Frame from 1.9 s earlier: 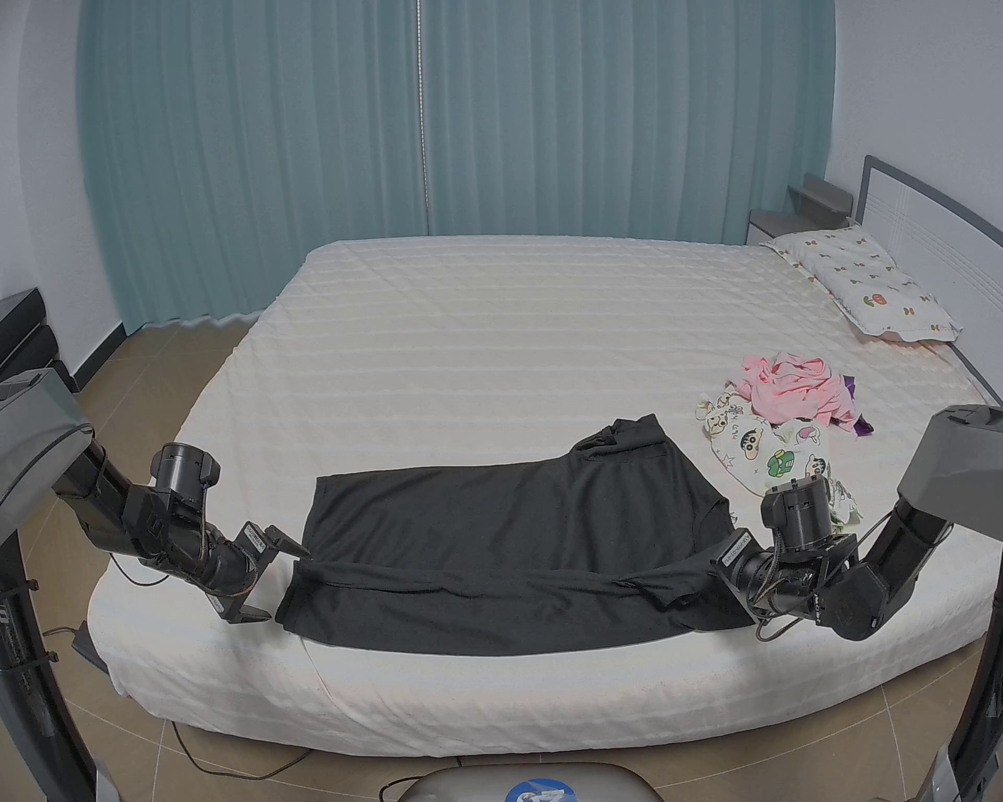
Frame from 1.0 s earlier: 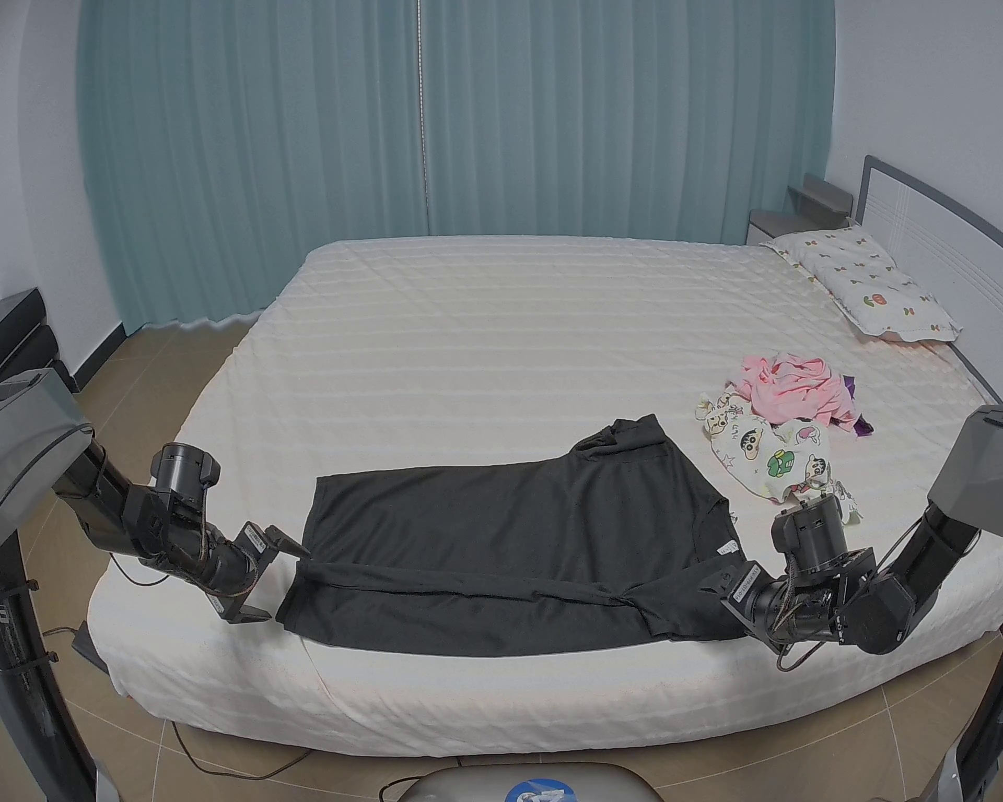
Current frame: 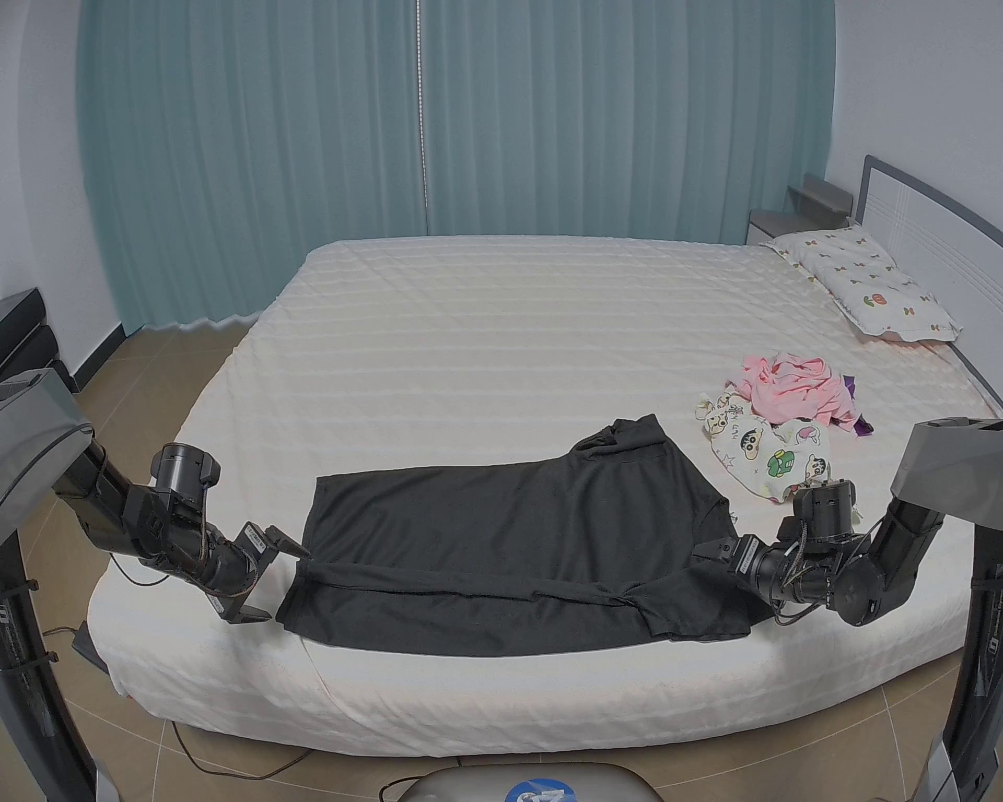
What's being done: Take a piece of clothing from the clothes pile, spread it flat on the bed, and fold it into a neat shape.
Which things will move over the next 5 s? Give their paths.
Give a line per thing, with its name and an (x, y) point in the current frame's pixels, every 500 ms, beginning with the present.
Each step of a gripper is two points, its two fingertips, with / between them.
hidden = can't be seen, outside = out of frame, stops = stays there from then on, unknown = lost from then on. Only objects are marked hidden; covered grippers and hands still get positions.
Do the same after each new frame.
robot's left gripper: (270, 613)/(309, 557) (271, 613)/(309, 556) (271, 613)/(309, 556) (271, 613)/(309, 556) (269, 612)/(309, 556) (295, 576)/(332, 516) (325, 575)/(371, 524) (313, 555)/(353, 502) (294, 546)/(328, 491) (270, 596)/(322, 565) (285, 617)/(311, 604)
robot's right gripper: (701, 546)/(743, 578) (702, 541)/(739, 570) (725, 547)/(727, 549) (738, 538)/(739, 540) (727, 515)/(755, 556) (730, 517)/(755, 563) stops

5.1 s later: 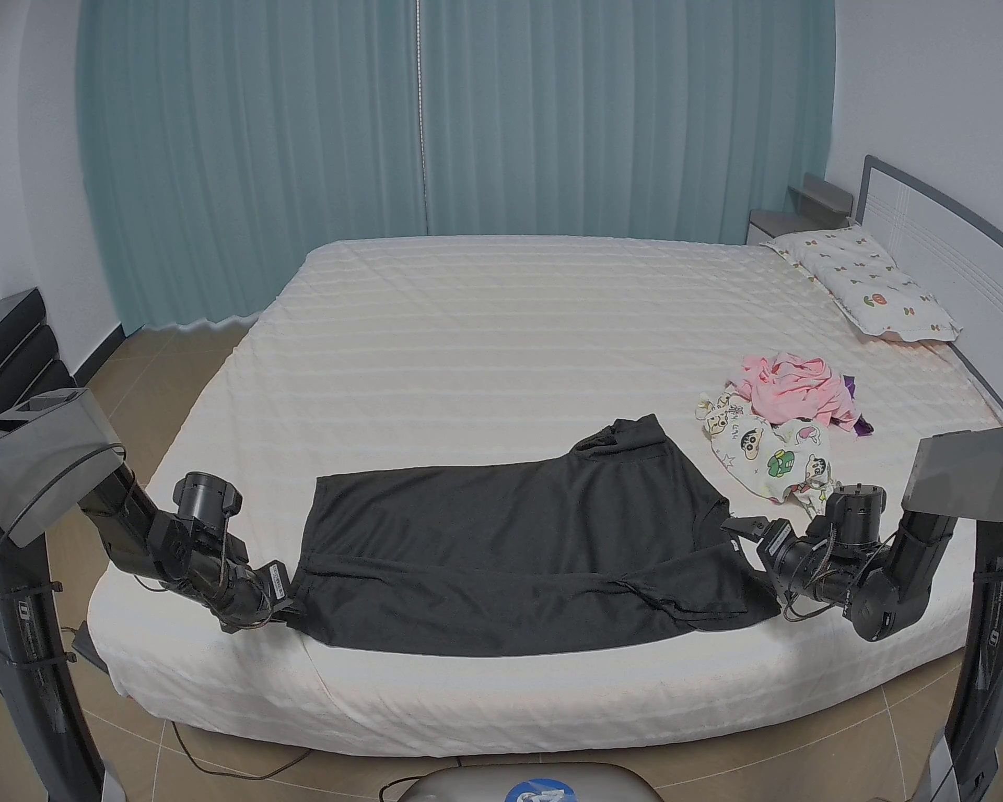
black T-shirt: (533, 550) (530, 551) (530, 553) (530, 568) (531, 587) (531, 606) (524, 608) (513, 611) stops
robot's left gripper: (292, 616)/(300, 612) (284, 631)/(288, 630) (278, 640)/(290, 634) (239, 625)/(291, 593) (229, 597)/(275, 552) (225, 590)/(270, 543) (227, 587)/(272, 541) (248, 562)/(290, 513) (266, 529)/(312, 498) (282, 536)/(326, 508) (275, 542)/(318, 513)
robot's right gripper: (727, 521)/(753, 568) (727, 522)/(753, 569) (727, 524)/(755, 570) (740, 514)/(770, 564) (746, 512)/(778, 562) (745, 509)/(777, 559) (738, 508)/(770, 558) (730, 507)/(763, 556) (713, 503)/(749, 549) (697, 504)/(737, 546) (690, 505)/(731, 545)

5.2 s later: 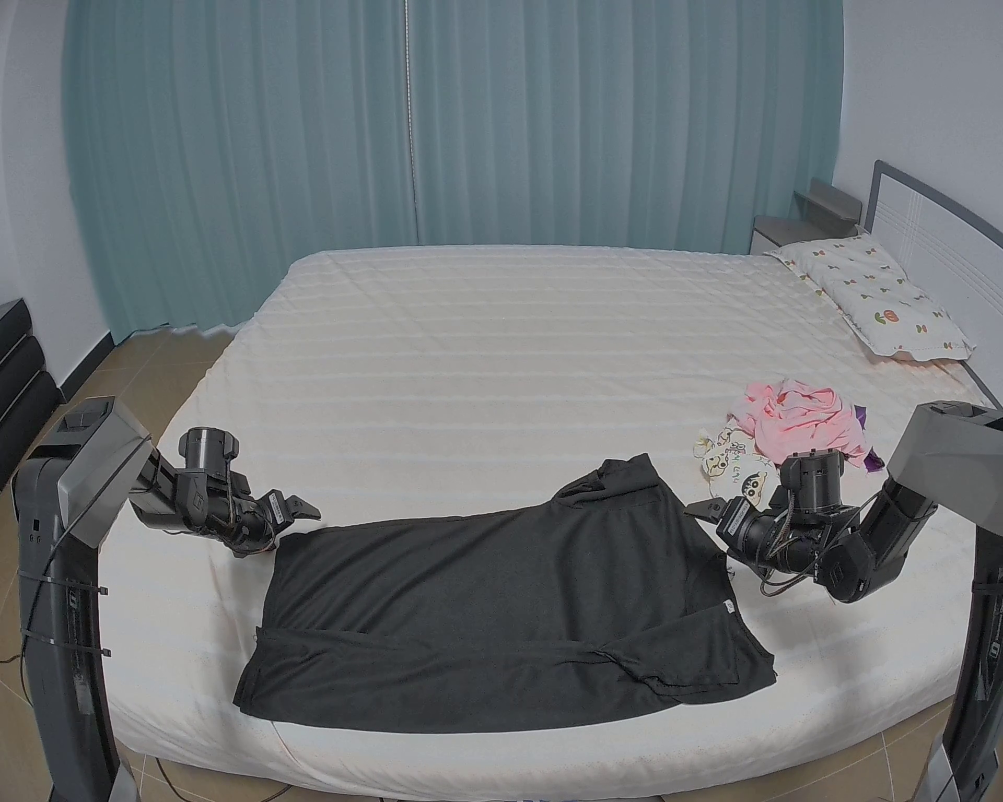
robot's left gripper: (276, 546)/(320, 517) (292, 539)/(299, 535) (288, 523)/(290, 521) (284, 525)/(287, 523) (285, 525)/(288, 522) (284, 524)/(287, 521) (278, 515)/(281, 513) (263, 504)/(265, 502) (261, 510)/(264, 507) (254, 519)/(257, 517) (253, 548)/(256, 547)
robot's right gripper: (689, 506)/(729, 546) (682, 497)/(723, 537) (660, 486)/(707, 512) (645, 469)/(692, 482) (636, 481)/(679, 491) (661, 485)/(663, 486) (685, 472)/(687, 473) (692, 454)/(694, 455) (697, 461)/(699, 462) (707, 490)/(709, 491) (717, 528)/(719, 528)

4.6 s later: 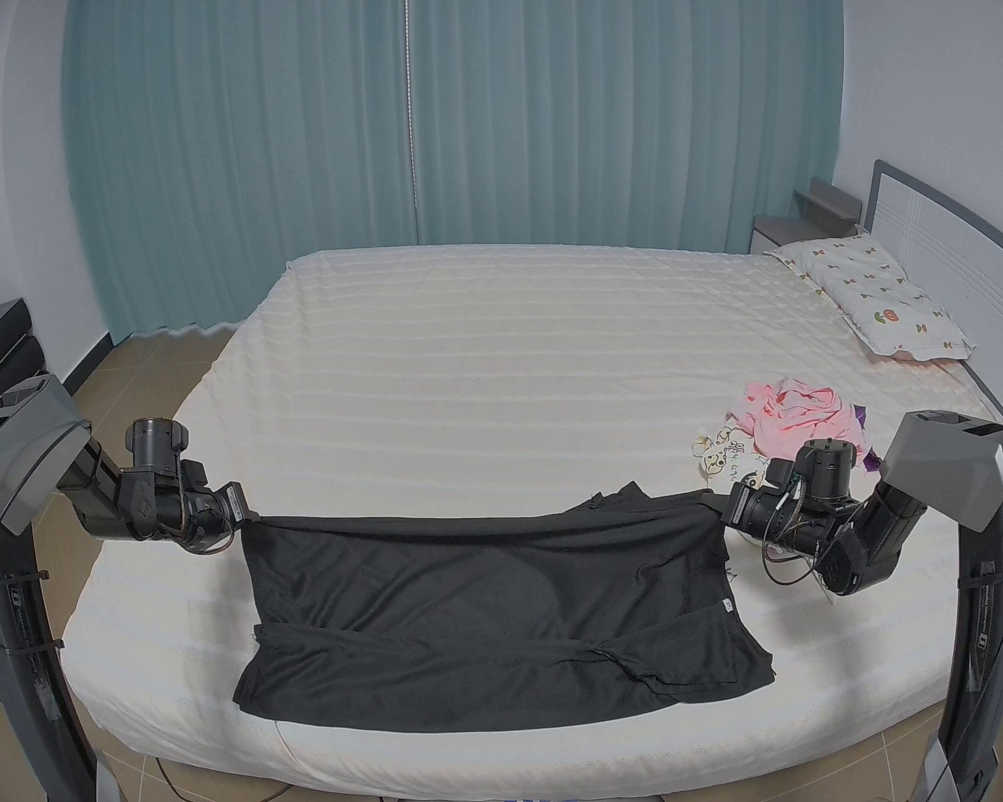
black T-shirt: (500, 612) (503, 630) (506, 636) (507, 640) (508, 641) stops
robot's left gripper: (253, 525)/(256, 523) (254, 554)/(257, 553) (254, 571)/(257, 570) (254, 592)/(258, 592) (233, 609)/(282, 593) (236, 597)/(273, 560) (235, 600)/(272, 563) (236, 606)/(273, 568) stops
robot's right gripper: (710, 495)/(712, 496) (715, 536)/(718, 537) (717, 564)/(720, 564) (717, 587)/(722, 588) (702, 558)/(740, 570) (669, 544)/(710, 559) (680, 563)/(683, 565) (708, 565)/(710, 566) (719, 591)/(721, 591) (702, 553)/(729, 562) (701, 541)/(733, 562)

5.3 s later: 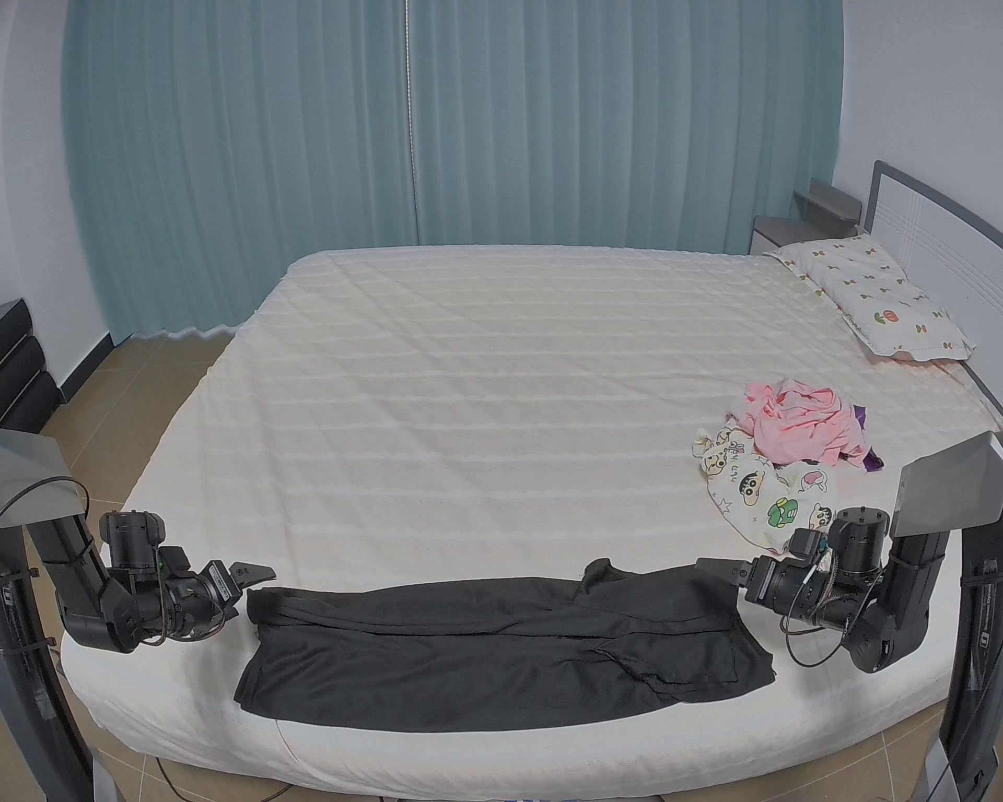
robot's left gripper: (237, 610)/(273, 573) (237, 610)/(273, 573) (237, 610)/(273, 573) (237, 612)/(274, 576) (246, 620)/(284, 584) (259, 595)/(261, 592) (254, 575)/(256, 572) (255, 571)/(257, 568) (256, 571)/(258, 568) (255, 565)/(257, 563) (249, 527)/(251, 525)
robot's right gripper: (700, 562)/(735, 577) (694, 580)/(709, 584) (716, 605)/(717, 606) (705, 617)/(728, 622) (720, 584)/(753, 614) (724, 601)/(756, 641) (688, 599)/(725, 637) (694, 608)/(732, 648) (678, 608)/(716, 648) (696, 613)/(698, 615) (708, 547)/(710, 549)

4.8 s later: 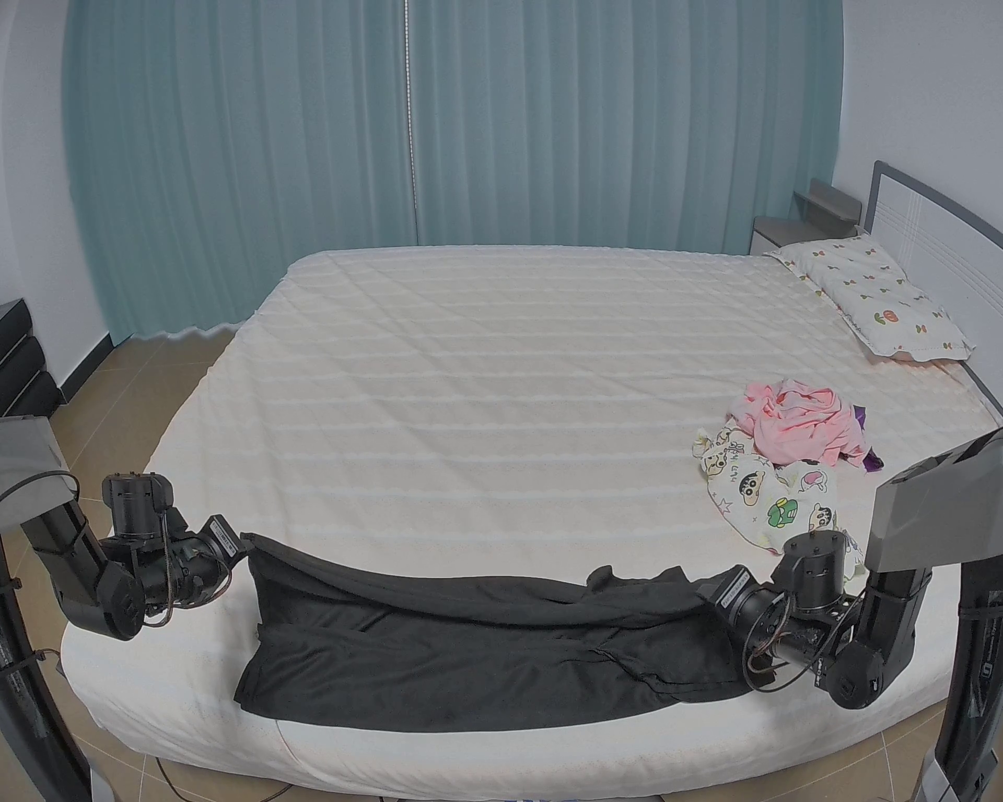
black T-shirt: (498, 642) (497, 621) (497, 605) (497, 607) (498, 613) (500, 626) (502, 639) stops
robot's left gripper: (249, 543)/(251, 541) (250, 514)/(252, 511) (244, 500)/(246, 497) (244, 500)/(246, 498) (244, 526)/(246, 524) (254, 591)/(257, 589) (249, 627)/(275, 611) (234, 646)/(277, 613) (237, 669)/(285, 647) (246, 675)/(249, 674) (237, 683)/(246, 679)
robot's right gripper: (705, 578)/(707, 580) (707, 506)/(709, 509) (703, 468)/(704, 470) (691, 461)/(692, 463) (700, 520)/(702, 522) (699, 599)/(701, 600) (680, 611)/(720, 629) (726, 580)/(756, 624) (730, 596)/(758, 642) stops

